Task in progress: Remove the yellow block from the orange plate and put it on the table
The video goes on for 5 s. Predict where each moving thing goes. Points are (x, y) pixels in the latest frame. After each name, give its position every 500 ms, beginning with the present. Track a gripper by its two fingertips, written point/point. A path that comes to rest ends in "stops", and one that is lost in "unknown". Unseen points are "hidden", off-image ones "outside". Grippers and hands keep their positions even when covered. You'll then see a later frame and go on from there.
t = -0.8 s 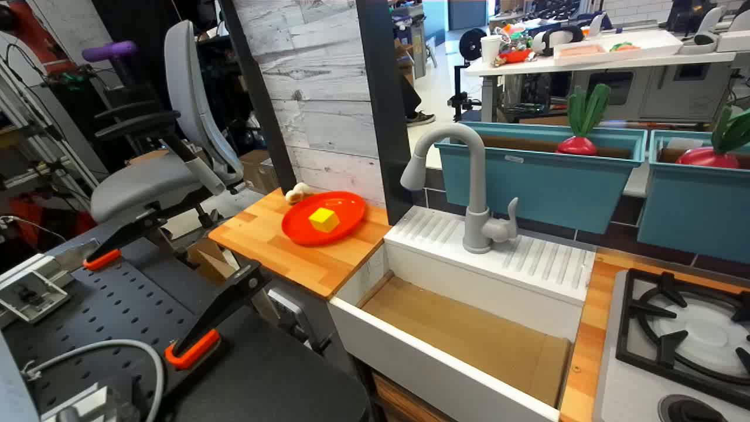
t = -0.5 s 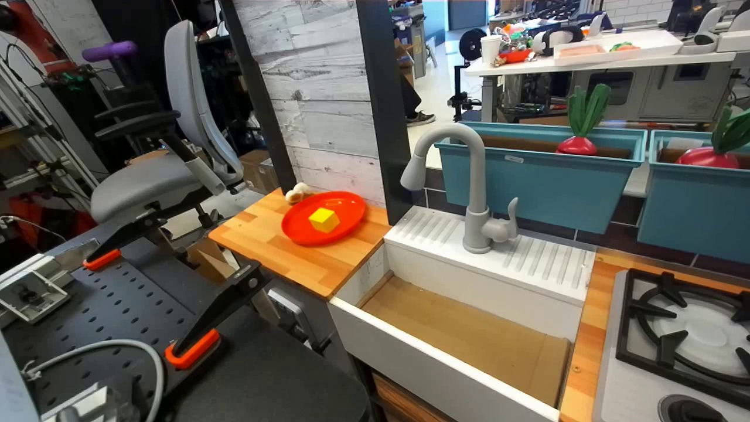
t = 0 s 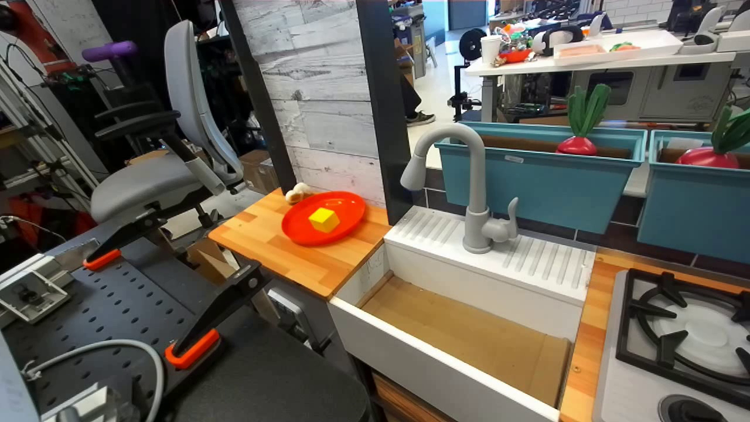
yellow block: (323, 219) (323, 219) (323, 219) (323, 219) (323, 219) (323, 219) (323, 219) (322, 219) (306, 213) (283, 204) (267, 205)
black robot gripper: outside outside outside (289, 162)/(260, 148) (305, 194)/(278, 180) (320, 217)/(294, 200) (332, 224)/(309, 211) (334, 227)/(316, 215) (319, 222)/(301, 210) (296, 211)/(277, 201) (280, 213)/(260, 203)

